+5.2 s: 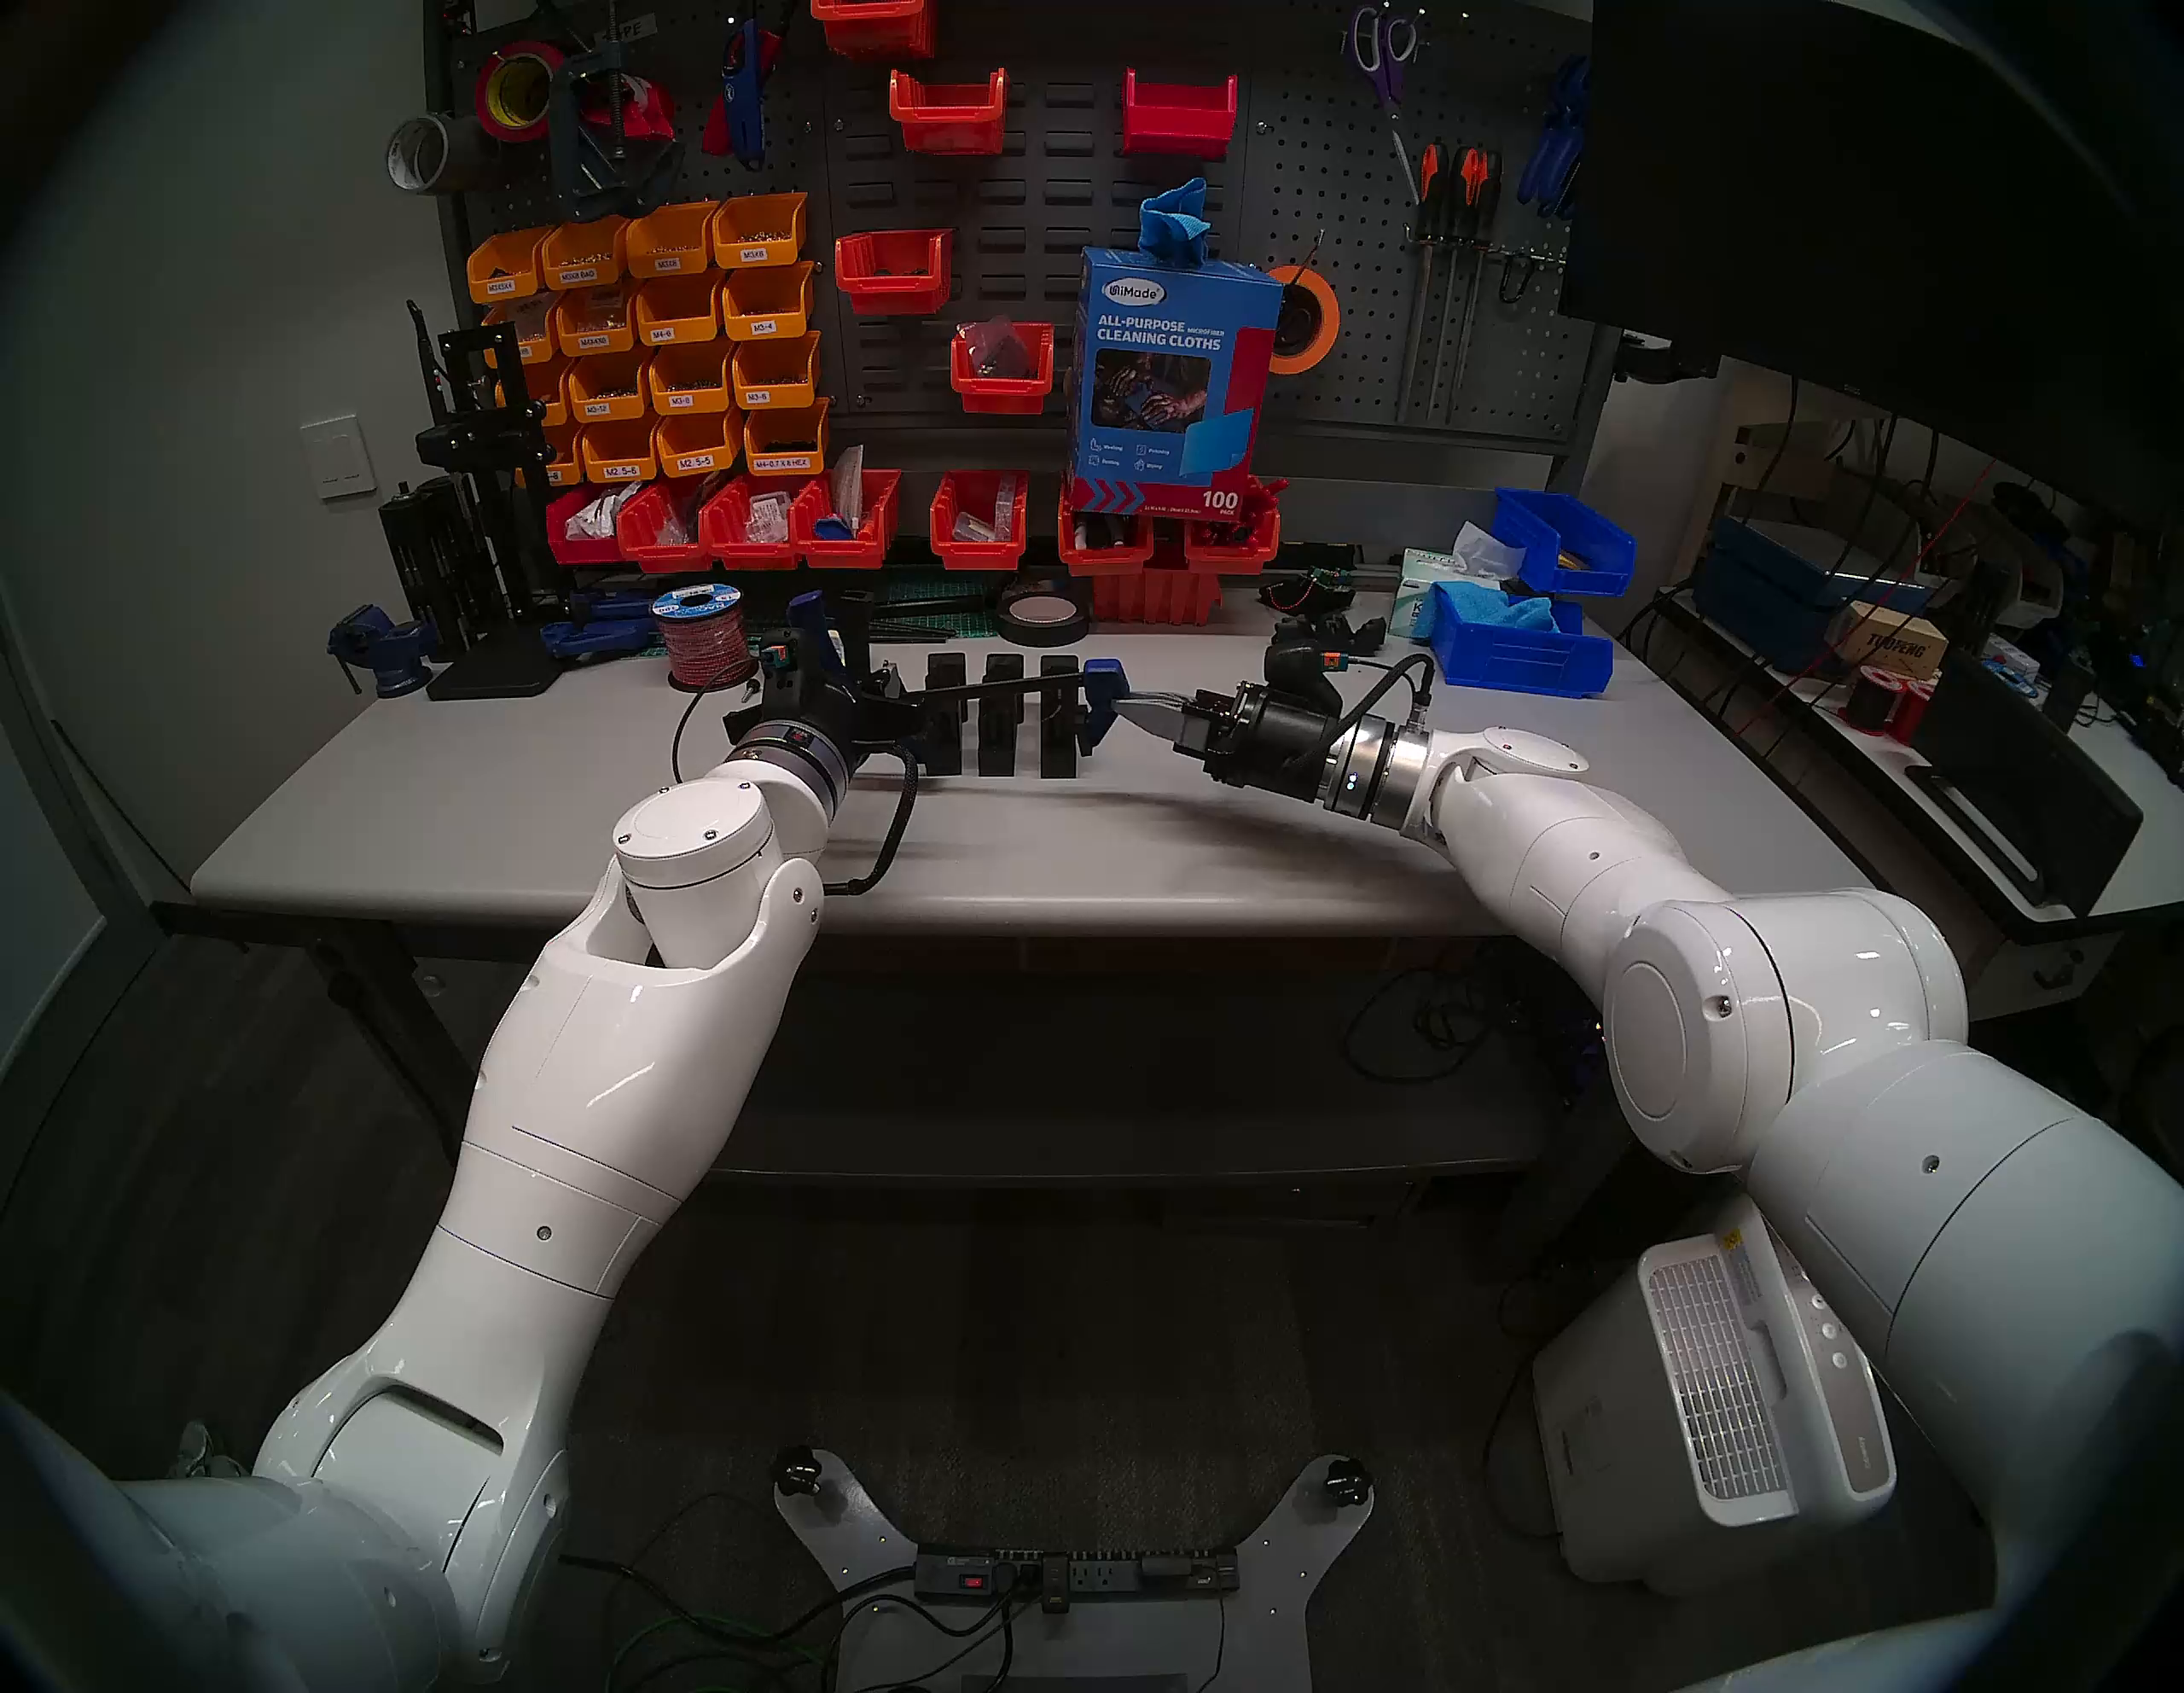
blue and black bar clamp: [921, 696] [921, 690] [918, 683] [909, 678] [908, 675] [916, 673] [922, 668] [930, 659] [940, 648] stops
robot's left gripper: [823, 688]/[869, 684] [820, 678]/[866, 676] [799, 672]/[845, 669] [794, 670]/[841, 668] [784, 662]/[831, 659] [794, 659]/[840, 657] [800, 658]/[845, 656] [803, 645]/[848, 643] [815, 634]/[860, 633] stops

